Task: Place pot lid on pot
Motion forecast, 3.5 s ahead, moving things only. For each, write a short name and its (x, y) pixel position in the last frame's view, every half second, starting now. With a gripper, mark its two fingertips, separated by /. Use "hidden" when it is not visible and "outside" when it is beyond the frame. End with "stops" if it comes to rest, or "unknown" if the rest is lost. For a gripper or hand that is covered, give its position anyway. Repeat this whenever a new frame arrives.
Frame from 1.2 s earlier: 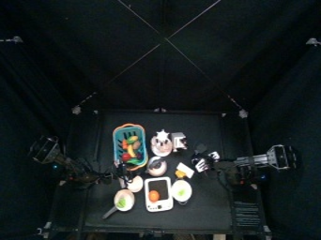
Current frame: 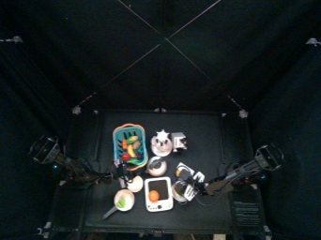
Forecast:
dark round pot lid: (185, 184) (183, 189) (182, 190) stops
robot's right gripper: (182, 189)/(186, 182) (181, 192)/(184, 186) (180, 193)/(184, 187) (179, 194)/(183, 188) (180, 193)/(184, 187) (180, 195)/(183, 188) (178, 197)/(184, 187) (179, 206)/(184, 195)

